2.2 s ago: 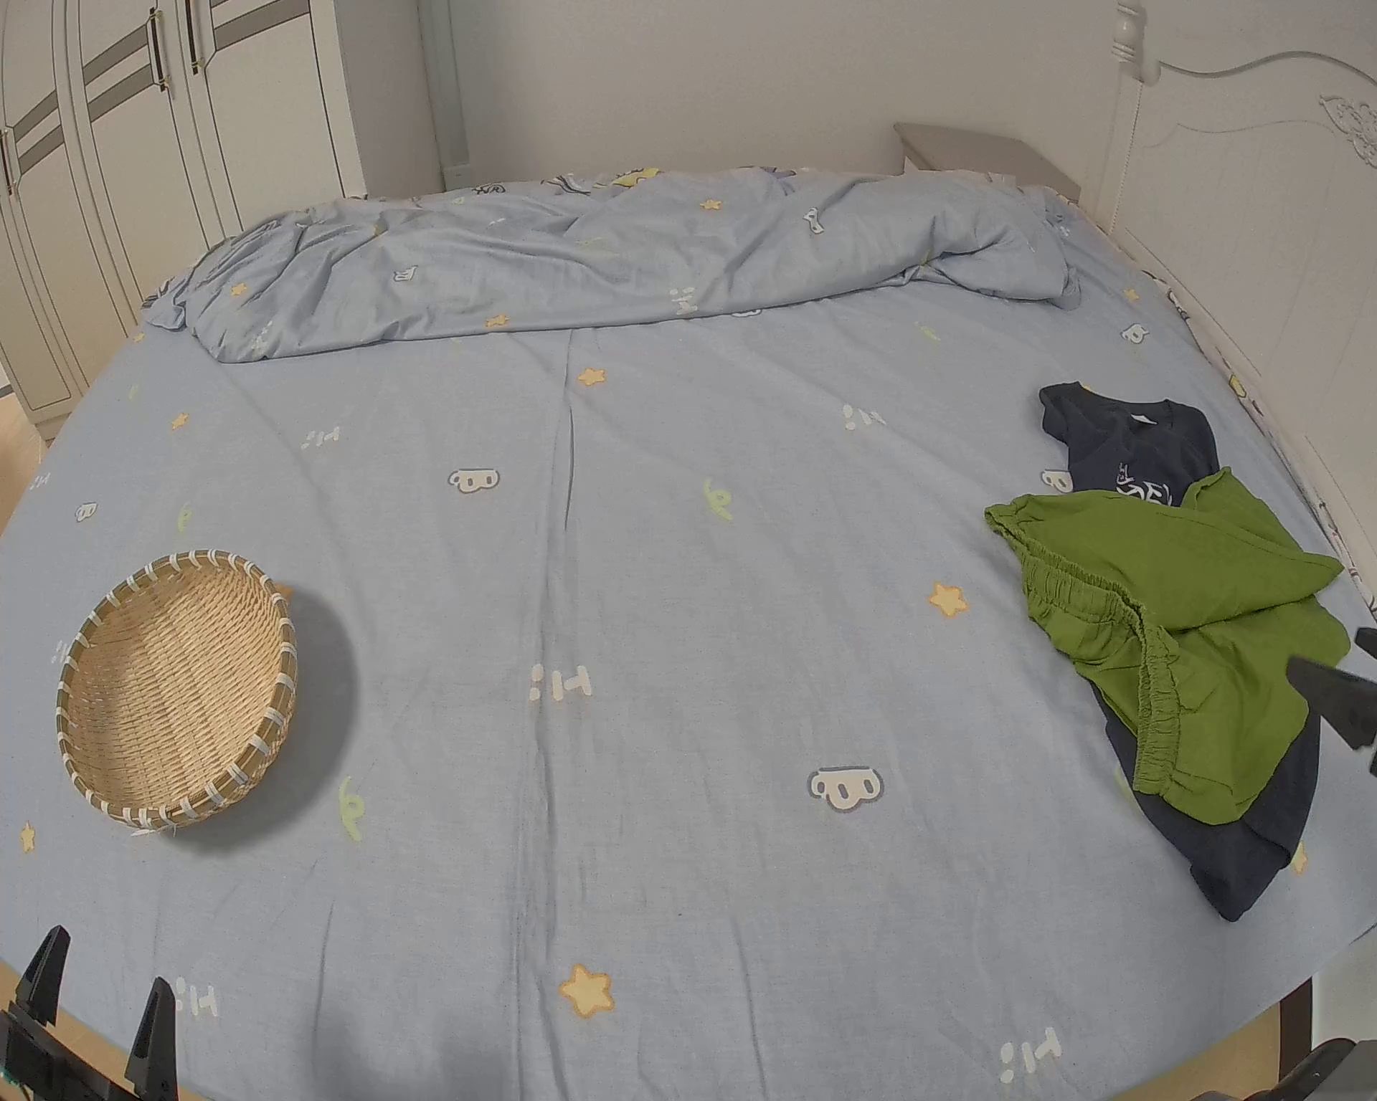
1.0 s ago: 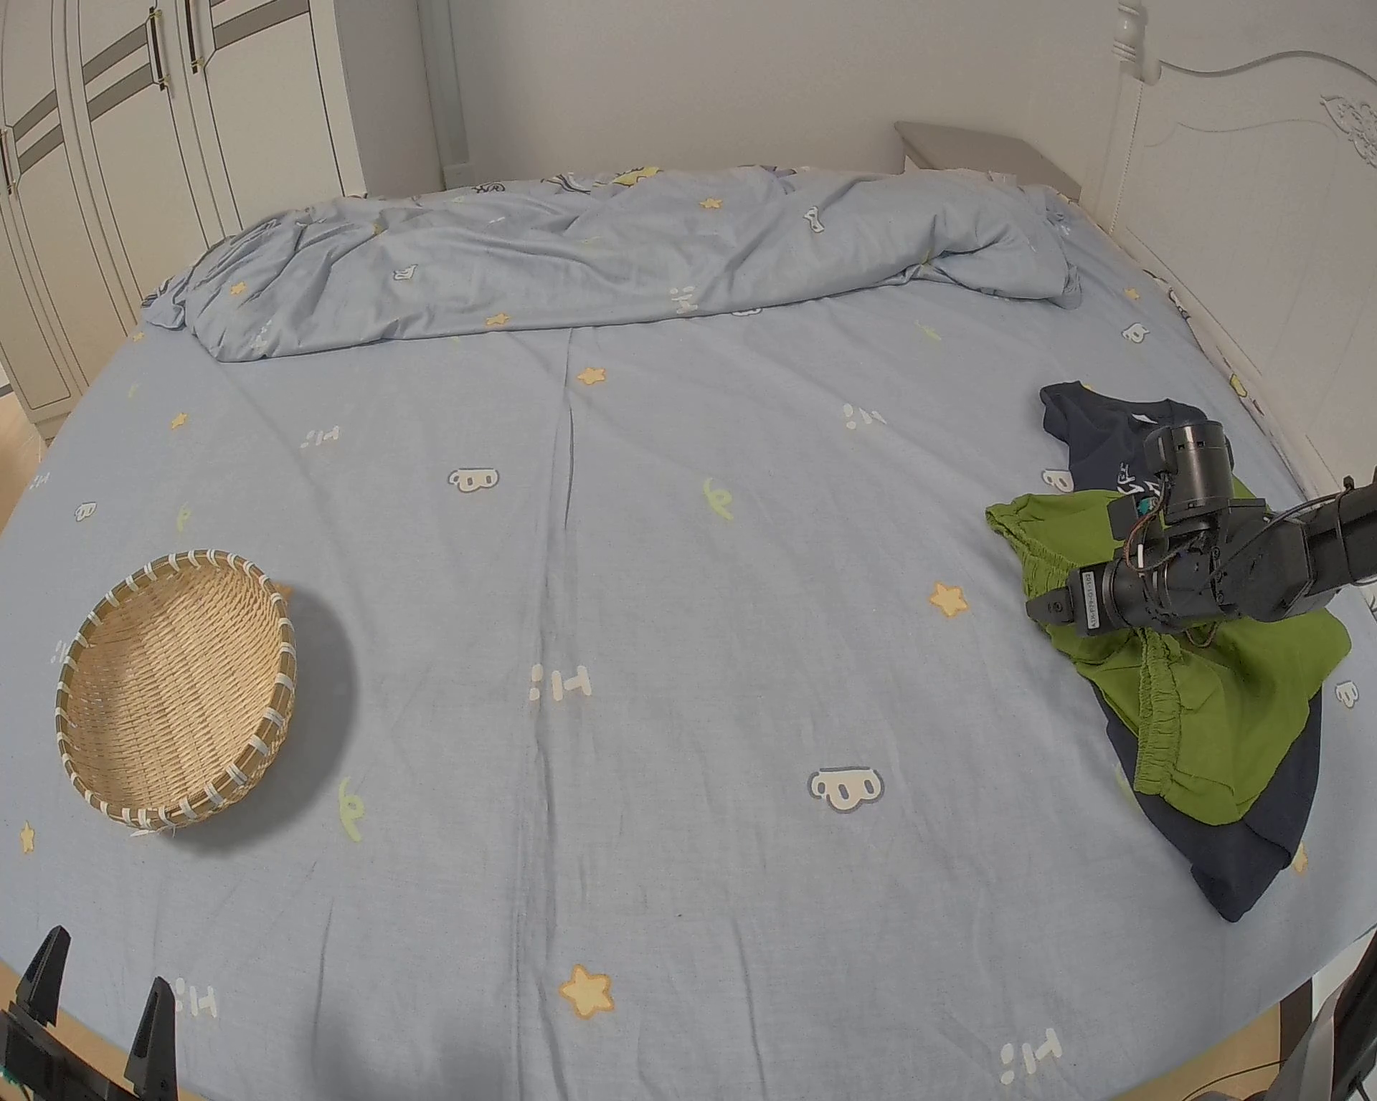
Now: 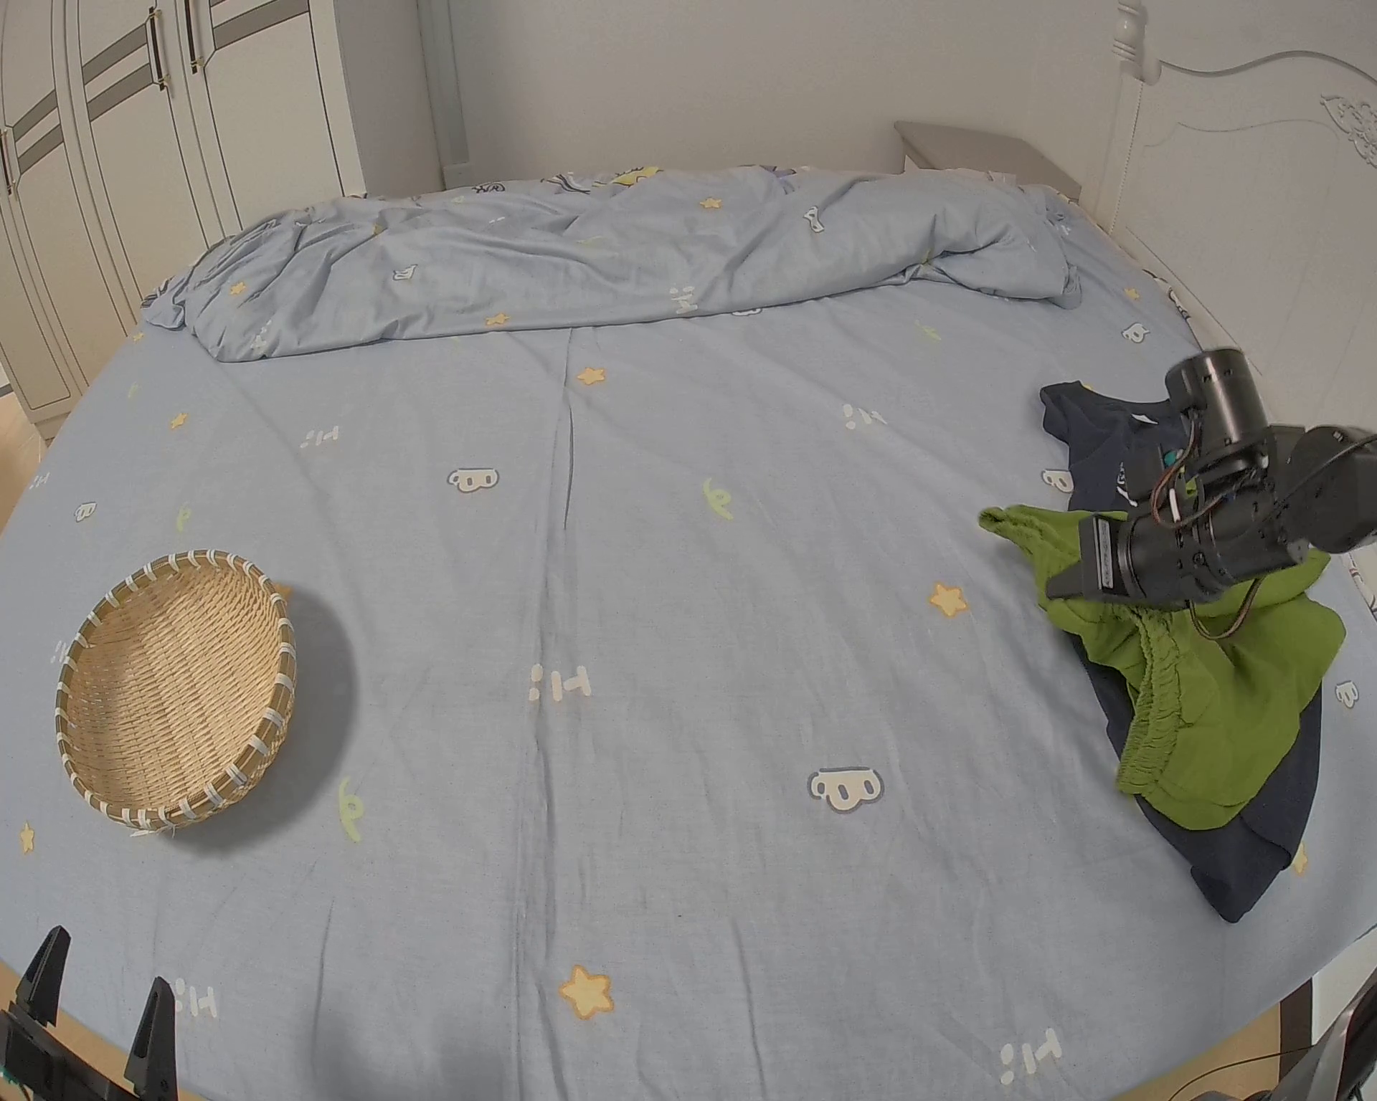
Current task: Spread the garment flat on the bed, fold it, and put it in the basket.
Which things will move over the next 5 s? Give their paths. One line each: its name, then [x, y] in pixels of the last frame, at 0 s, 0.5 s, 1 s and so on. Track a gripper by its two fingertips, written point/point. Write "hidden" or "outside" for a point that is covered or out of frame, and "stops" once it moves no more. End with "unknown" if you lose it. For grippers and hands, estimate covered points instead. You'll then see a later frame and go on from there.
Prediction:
green shorts: [1190, 639] [1064, 705] [870, 779] [801, 805] [781, 813] stops
robot's left gripper: [64, 924]/[163, 978] [64, 925]/[163, 978] [64, 925]/[163, 978] [64, 924]/[163, 978] [64, 924]/[164, 979] [62, 921]/[164, 979] [11, 838]/[63, 939] [318, 961]/[376, 1038] [450, 967]/[533, 1034] [497, 893]/[586, 940] [556, 920]/[650, 963]
robot's right gripper: [1044, 591]/[1055, 593] [903, 556]/[917, 557] [596, 581]/[618, 579] [513, 673]/[543, 669] [481, 755]/[619, 712] [690, 707]/[818, 680] [780, 704]/[899, 687] [908, 710]/[1007, 705] [1016, 652]/[1096, 668] [1034, 641]/[1110, 659] [1034, 642]/[1111, 661]

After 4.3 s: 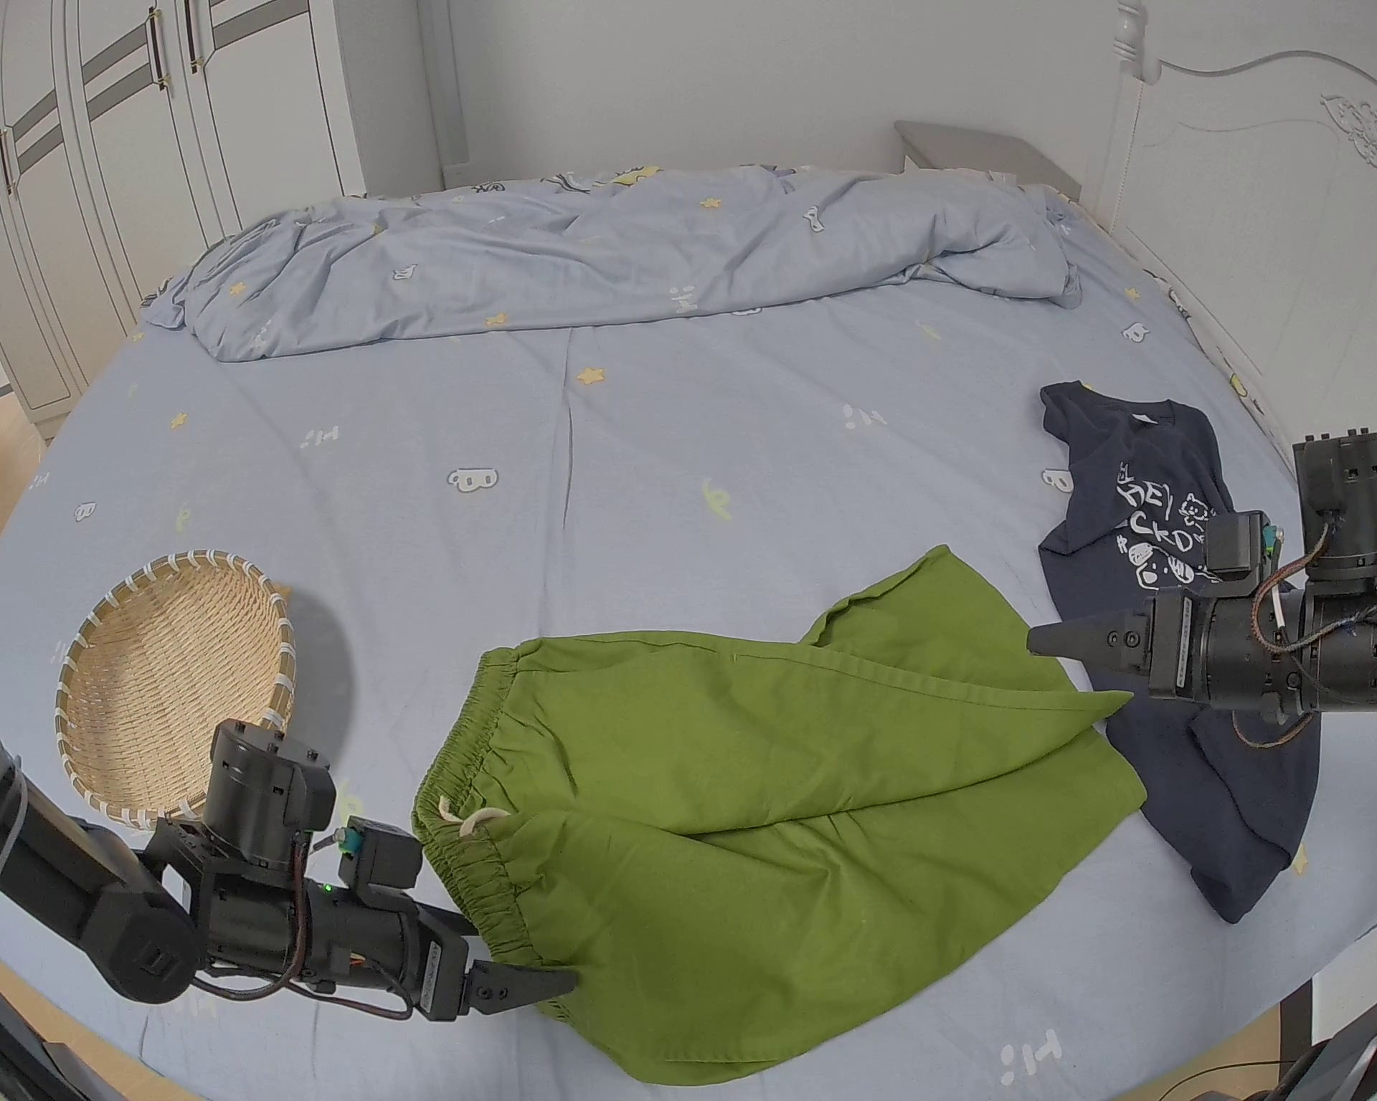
green shorts: [781, 813] [782, 815] [783, 817] [781, 820] [768, 827] [739, 822] [725, 808] [723, 806] [723, 806] [726, 825] [727, 884]
robot's left gripper: [482, 919]/[570, 974] [526, 879]/[617, 922] [557, 965]/[650, 1014] [559, 963]/[592, 979] [520, 960]/[530, 964] [415, 930]/[425, 931] [376, 885]/[385, 885] [378, 881]/[386, 880] [379, 881]/[388, 881] [379, 888]/[388, 888] [362, 979]/[371, 981]
robot's right gripper: [1032, 641]/[1109, 659] [1034, 642]/[1110, 660] [1035, 641]/[1111, 659] [1034, 640]/[1111, 659] [1040, 661]/[1115, 680] [1095, 691]/[1141, 732] [1061, 810]/[1101, 836] [1032, 852]/[1074, 872] [1030, 868]/[1054, 881] [1064, 870]/[1067, 872] [1086, 953]/[1091, 953]

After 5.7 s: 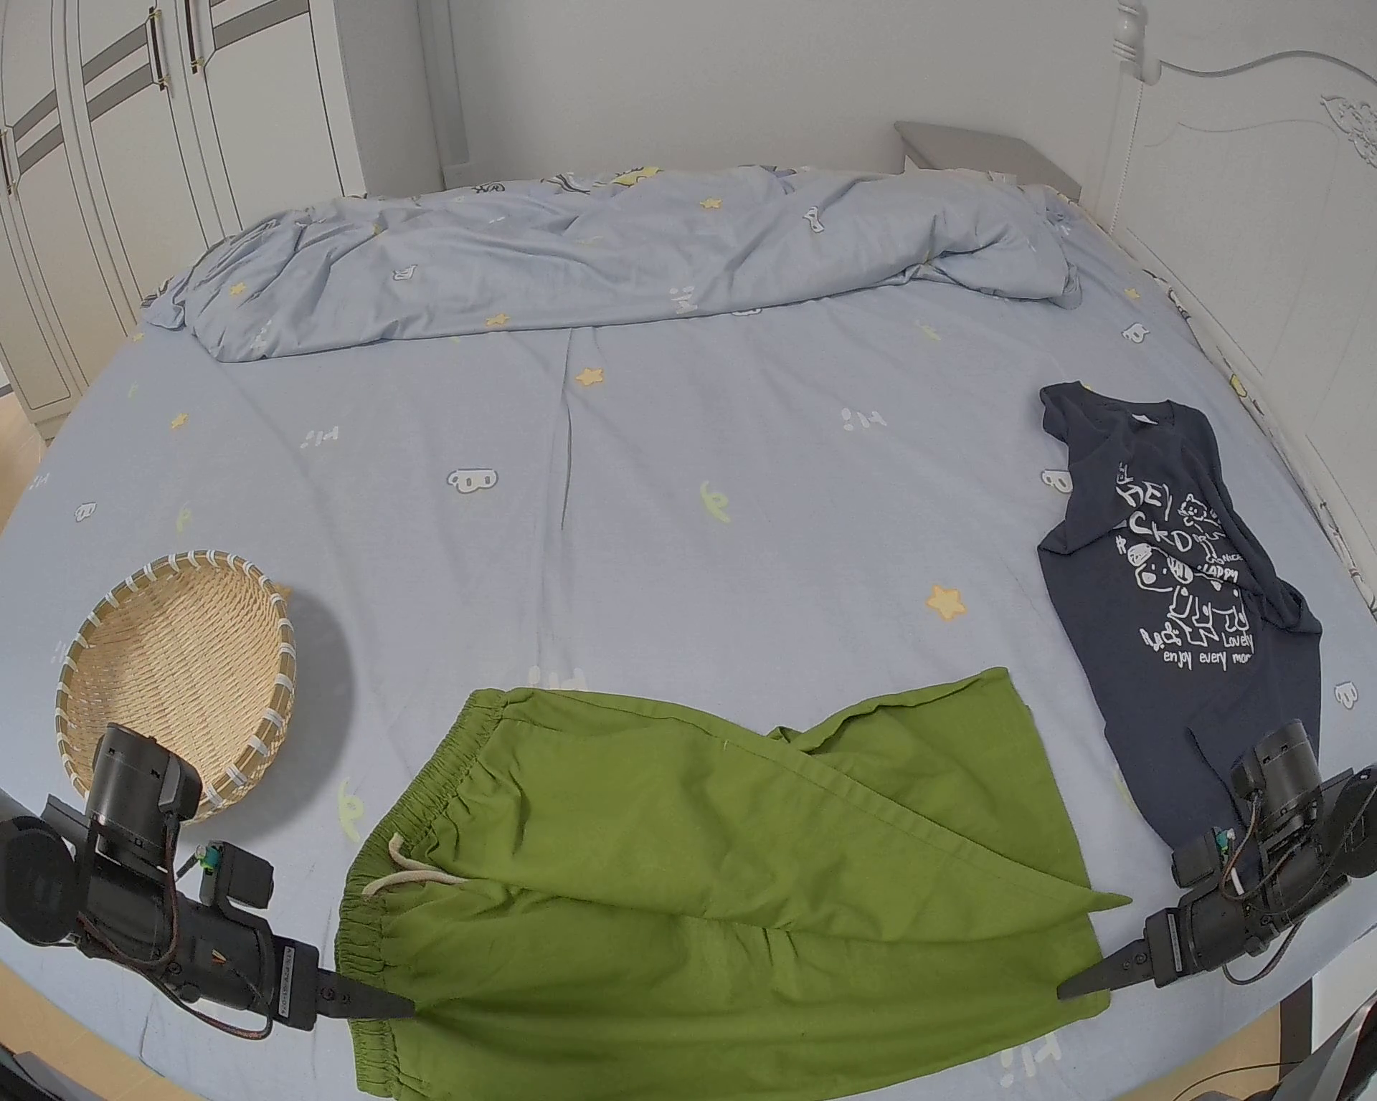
green shorts: [729, 905] [729, 905] [729, 905] [729, 905] [729, 905] [725, 903] [714, 892] [712, 890] [712, 890] [712, 890] [715, 863]
robot's left gripper: [341, 985]/[410, 1004] [291, 867]/[373, 869] [362, 676]/[440, 646] [449, 691]/[528, 664] [468, 721]/[526, 704] [476, 708]/[483, 705] [451, 676]/[458, 673] [450, 671]/[457, 668] [449, 670]/[456, 667] [449, 672]/[457, 669] [434, 661]/[441, 658]
robot's right gripper: [1062, 993]/[1108, 984] [1088, 912]/[1143, 900] [1102, 773]/[1156, 768] [1096, 759]/[1150, 757] [1092, 765]/[1146, 765] [1091, 779]/[1145, 777] [1082, 869]/[1136, 861] [1063, 877]/[1113, 863] [1049, 880]/[1098, 866] [1075, 869]/[1080, 868] [1077, 785]/[1082, 784]

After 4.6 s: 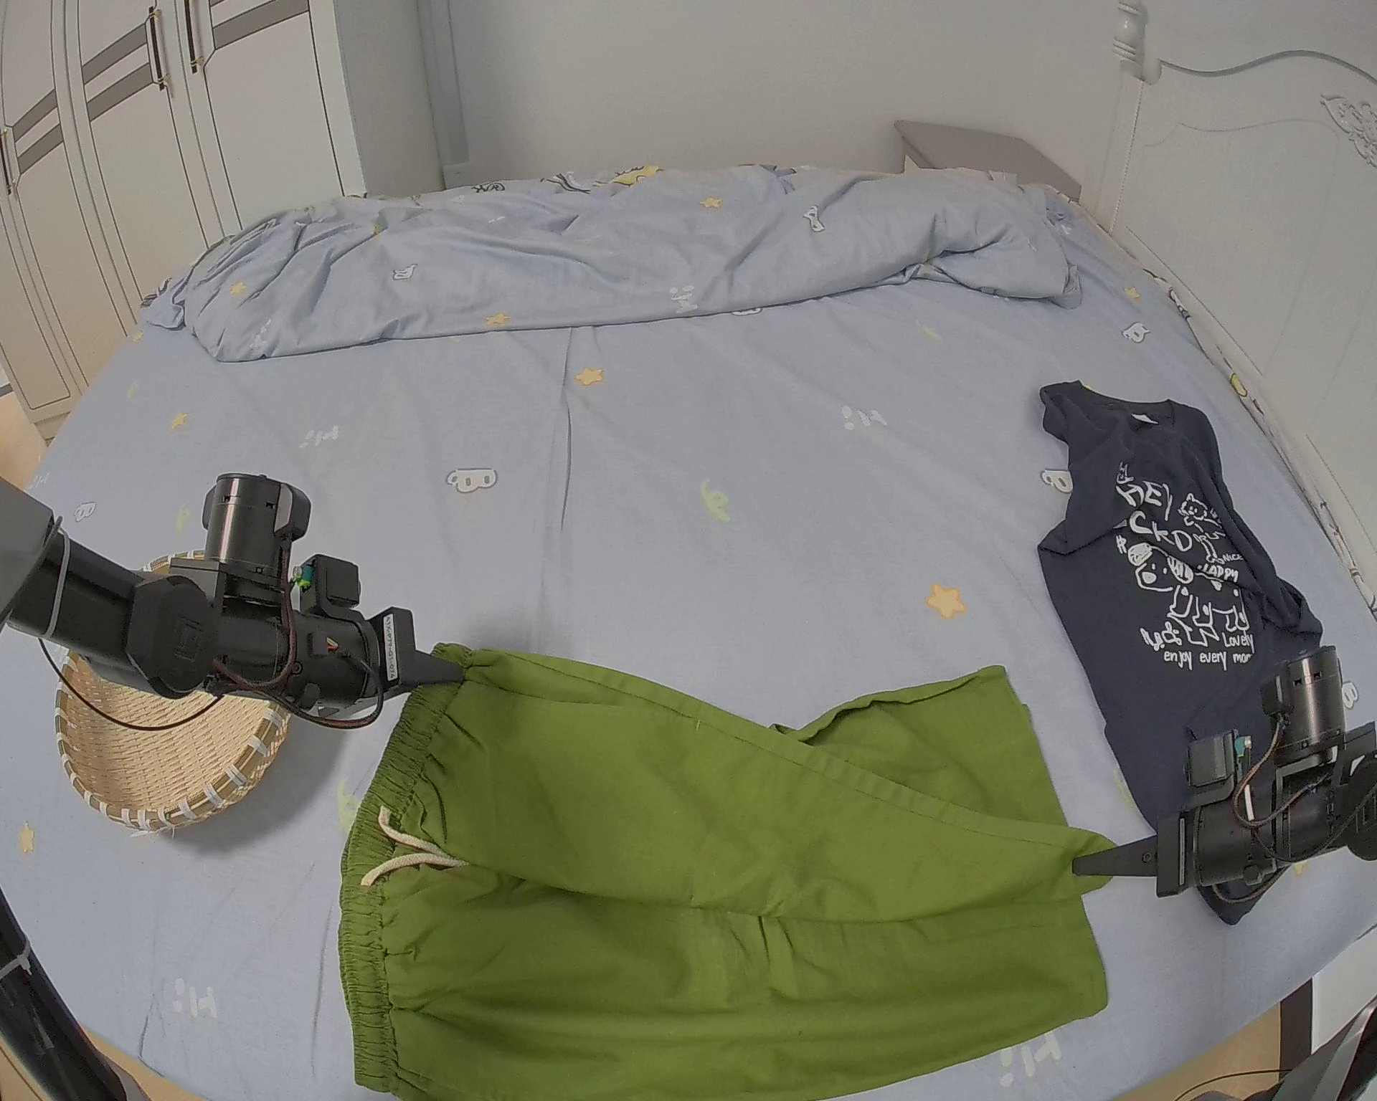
green shorts: [712, 890] [715, 856] [723, 798] [717, 783] [716, 774] [731, 763] [727, 776] [717, 785] [714, 793] [714, 800] [714, 804]
robot's left gripper: [449, 672]/[456, 669] [426, 655]/[433, 652] [379, 616]/[387, 613] [348, 588]/[355, 585] [352, 594]/[359, 591] [359, 598]/[367, 595] [362, 600]/[369, 596] [364, 585]/[371, 582] [365, 583]/[372, 581] [366, 588]/[388, 579] [352, 582]/[434, 553]
robot's right gripper: [1076, 867]/[1080, 866] [1078, 739]/[1083, 739] [1039, 487]/[1047, 488] [971, 467]/[979, 467] [958, 432]/[966, 433] [1050, 455]/[1059, 454] [1056, 492]/[1064, 493] [976, 487]/[984, 487] [951, 489]/[958, 489] [930, 510]/[968, 506] [921, 490]/[1005, 491]

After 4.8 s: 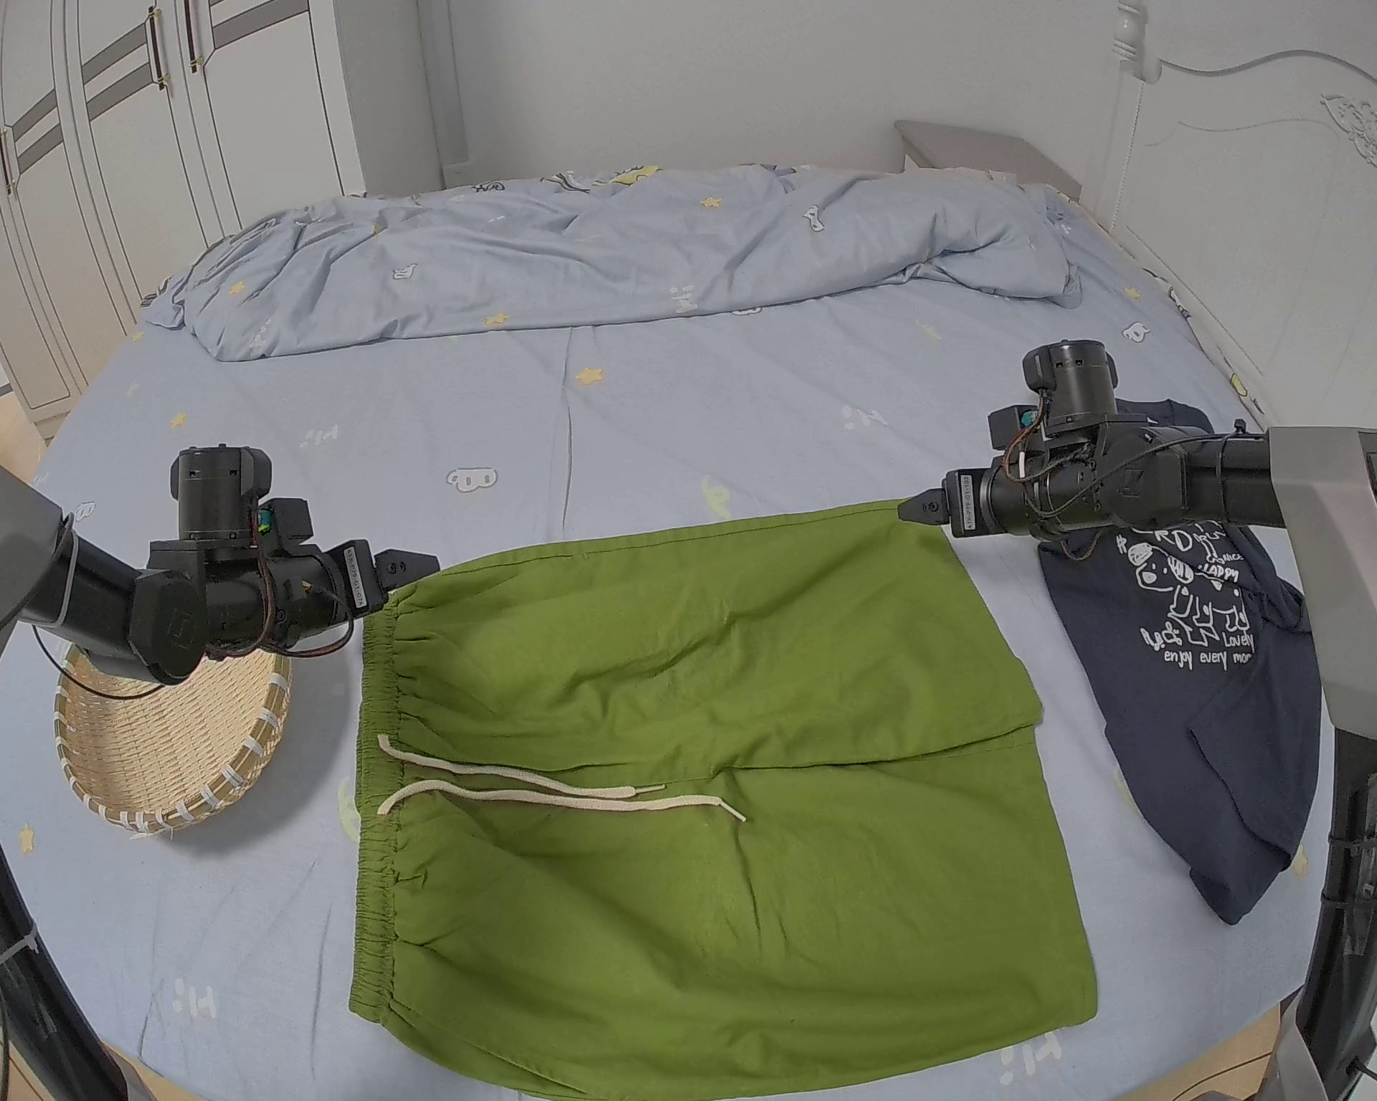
robot's left gripper: [354, 591]/[432, 562] [335, 605]/[420, 571] [340, 870]/[417, 854] [342, 950]/[419, 949] [357, 981]/[424, 976] [378, 992]/[438, 983] [388, 981]/[401, 978] [359, 966]/[364, 966] [342, 976]/[346, 976] stops
robot's right gripper: [904, 511]/[986, 505] [967, 548]/[1051, 560] [1057, 676]/[1128, 701] [1090, 704]/[1155, 732] [1088, 710]/[1154, 738] [1086, 722]/[1152, 747] [1092, 728]/[1157, 752] [1091, 750]/[1155, 772] [1073, 924]/[1129, 925] [1045, 1005]/[1097, 992] [1015, 1015]/[1058, 1008]

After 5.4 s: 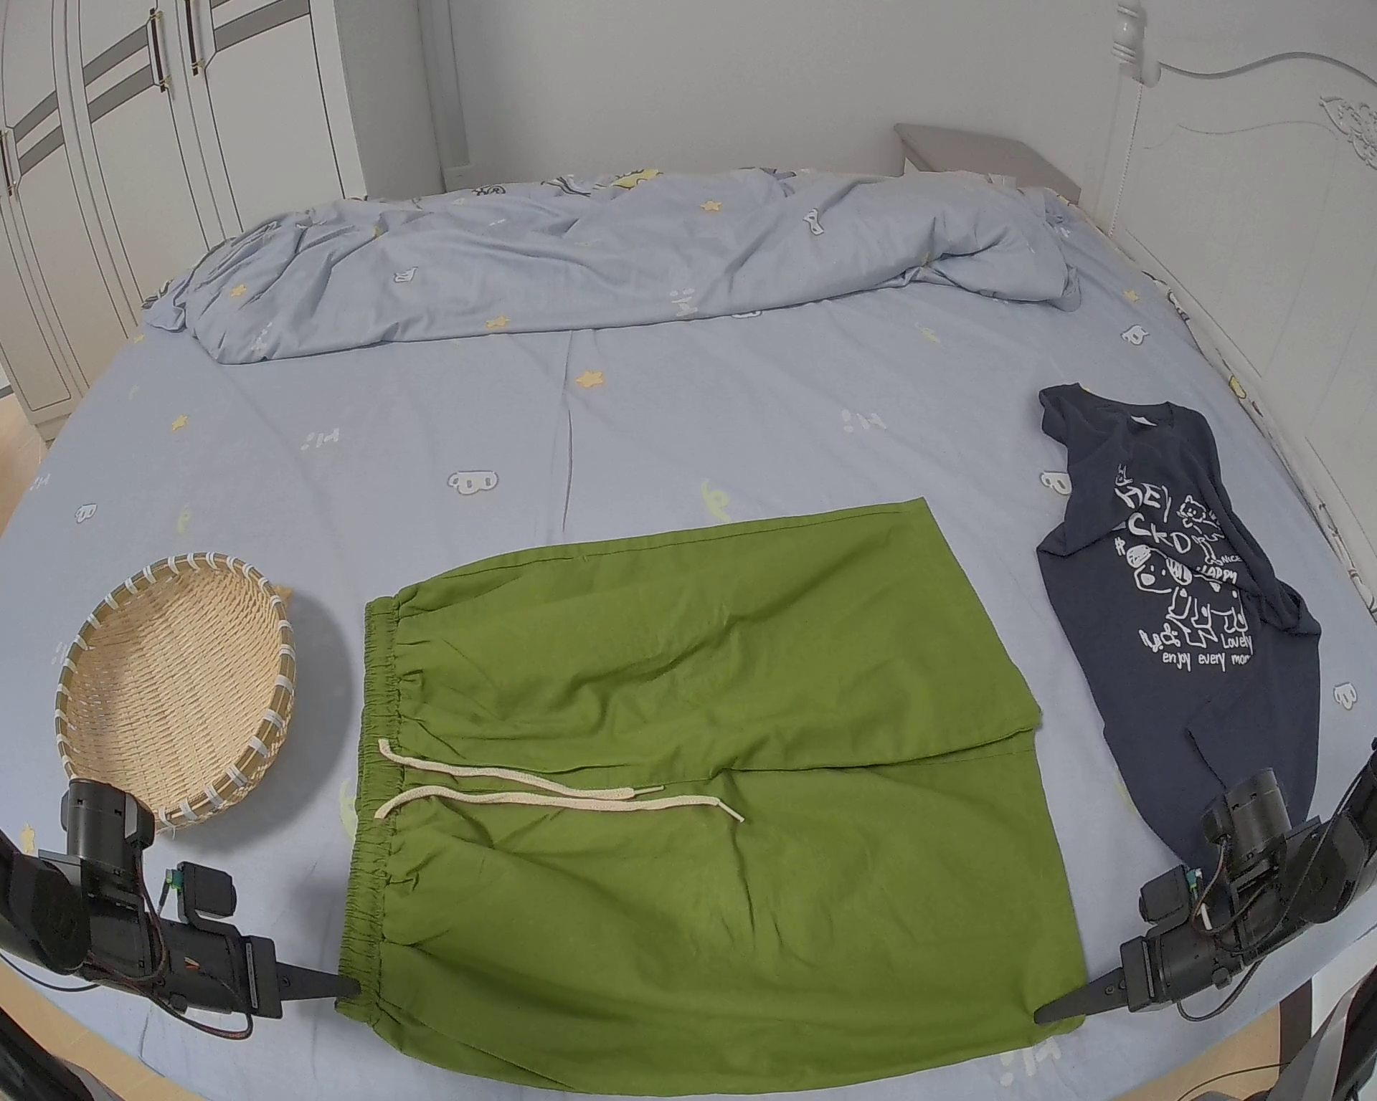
green shorts: [712, 806] [712, 808] [707, 777] [710, 675] [719, 625] [730, 648] [757, 678] [747, 671] [715, 647] [701, 657] [701, 662]
robot's left gripper: [351, 982]/[356, 982] [351, 982]/[356, 982] [317, 933]/[321, 933] [256, 678]/[259, 674] [299, 559]/[304, 553] [327, 588]/[332, 582] [341, 604]/[346, 599] [336, 607]/[341, 602] [321, 606]/[325, 600] [328, 606]/[333, 601] [345, 606]/[349, 601]
robot's right gripper: [1037, 1020]/[1050, 1019] [1054, 1031]/[1058, 1031] [1075, 890]/[1080, 890] [1062, 535]/[1068, 537] [979, 420]/[986, 422] [965, 472]/[972, 474] [1044, 651]/[1050, 652] [1035, 526]/[1041, 529] [984, 478]/[991, 481] [973, 505]/[979, 507] [974, 528]/[981, 530]

